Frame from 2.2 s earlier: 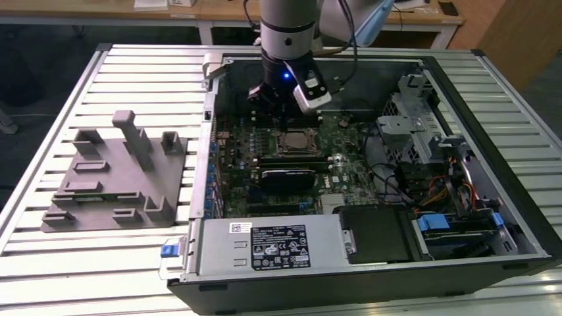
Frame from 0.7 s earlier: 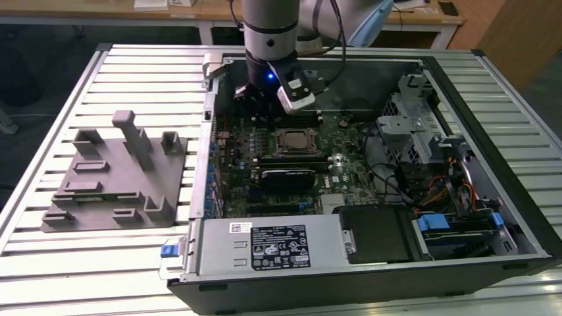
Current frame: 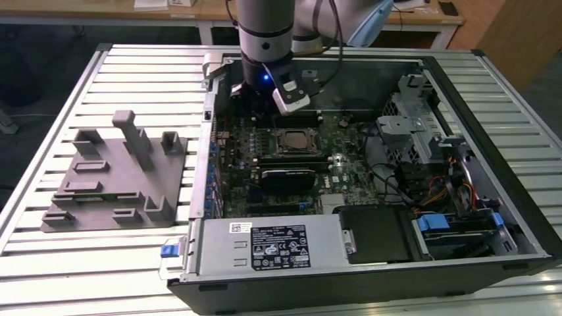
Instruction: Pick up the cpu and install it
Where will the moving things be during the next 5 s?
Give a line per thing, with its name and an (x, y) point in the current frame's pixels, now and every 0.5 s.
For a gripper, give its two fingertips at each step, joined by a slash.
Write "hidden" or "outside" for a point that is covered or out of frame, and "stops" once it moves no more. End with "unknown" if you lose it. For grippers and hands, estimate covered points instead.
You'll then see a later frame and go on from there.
metal CPU socket lever: (272, 122) (272, 122) (272, 122) (272, 122) (272, 122) (272, 122) (274, 121) (277, 120) (281, 118) (291, 122) (291, 122)
gripper: (268, 131)/(268, 131) (266, 128)/(265, 128) (265, 125)/(264, 125) (265, 123)/(264, 123) (264, 120)/(264, 120) (264, 118)/(264, 118) (265, 117)/(265, 117) (270, 117)/(270, 117) (278, 117)/(278, 117) (285, 117)/(285, 117) (286, 117)/(286, 117)

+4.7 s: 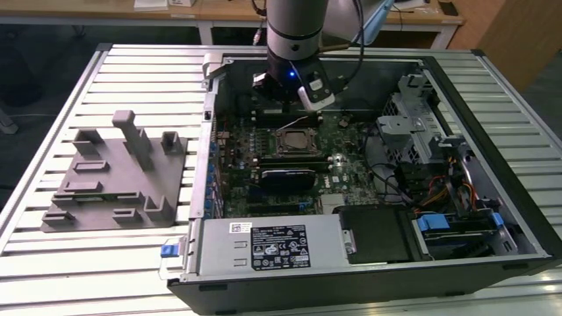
gripper: (286, 117)/(286, 117) (286, 117)/(286, 117) (289, 118)/(288, 118) (292, 120)/(291, 120) (293, 122)/(293, 122) (293, 124)/(293, 124) (294, 126)/(294, 126) stops

